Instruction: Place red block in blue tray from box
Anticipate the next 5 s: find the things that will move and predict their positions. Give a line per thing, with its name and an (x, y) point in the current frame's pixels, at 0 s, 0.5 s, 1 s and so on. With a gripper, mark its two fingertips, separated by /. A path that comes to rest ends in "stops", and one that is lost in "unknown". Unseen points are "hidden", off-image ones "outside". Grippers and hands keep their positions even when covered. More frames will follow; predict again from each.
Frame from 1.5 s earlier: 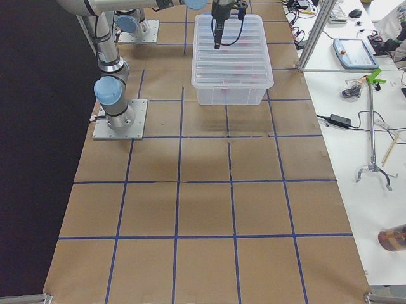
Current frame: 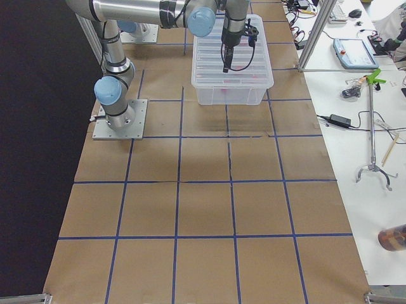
clear plastic box lid: (232, 51) (232, 51) (232, 51) (232, 52) (233, 55) (233, 62) (233, 68) (233, 73) stops
robot's left gripper: outside outside outside outside outside outside outside outside outside outside/(212, 0) (220, 7)/(207, 10)
robot's right gripper: (226, 58)/(225, 72) (226, 75)/(225, 89) (222, 83)/(222, 96) (222, 87)/(221, 101) (223, 91)/(223, 104) (224, 99)/(225, 113) (223, 107)/(224, 122) (223, 114)/(224, 129) (223, 109)/(223, 124) (221, 78)/(219, 92) (218, 44)/(214, 57)

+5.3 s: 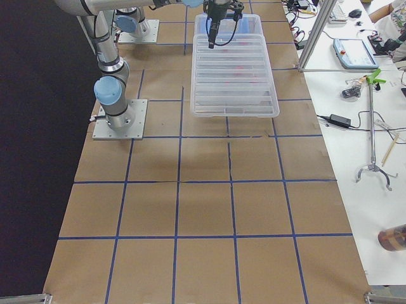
red block: hidden hidden hidden hidden hidden (223, 26) (222, 21) (220, 14) (219, 9) hidden hidden
robot's left gripper: (222, 16)/(209, 18) (228, 28)/(214, 30) (229, 40)/(216, 41) (230, 45)/(217, 46) (227, 47)/(221, 47) (226, 33)/(221, 34) (224, 11)/(218, 11) (223, 3)/(218, 3) (220, 16)/(215, 17) (220, 24)/(215, 24) (221, 24)/(215, 24)
robot's right gripper: (215, 36)/(211, 48) (214, 36)/(211, 48) (214, 36)/(211, 48) (213, 37)/(210, 49) (213, 37)/(210, 49) (213, 37)/(210, 49) (217, 44)/(215, 57) (224, 76)/(224, 92) (228, 121)/(227, 138) (224, 126)/(222, 143) (224, 120)/(221, 137)

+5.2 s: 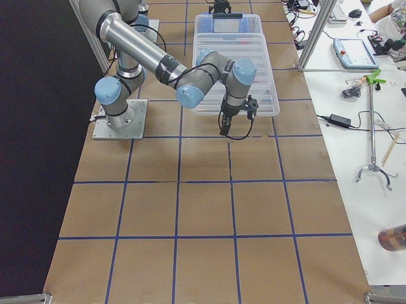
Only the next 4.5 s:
clear plastic box lid: (234, 74) (234, 70) (234, 66) (233, 61) (232, 56) (232, 52) stops
robot's left gripper: (223, 21)/(213, 22) (224, 6)/(211, 6) outside outside outside outside stops
robot's right gripper: (224, 118)/(222, 134) (225, 114)/(223, 130) (226, 109)/(222, 124) (221, 102)/(217, 116) (221, 98)/(217, 112) (222, 91)/(217, 105) (224, 88)/(220, 102) (234, 73)/(232, 86) (229, 44)/(228, 56) (217, 38)/(215, 51)

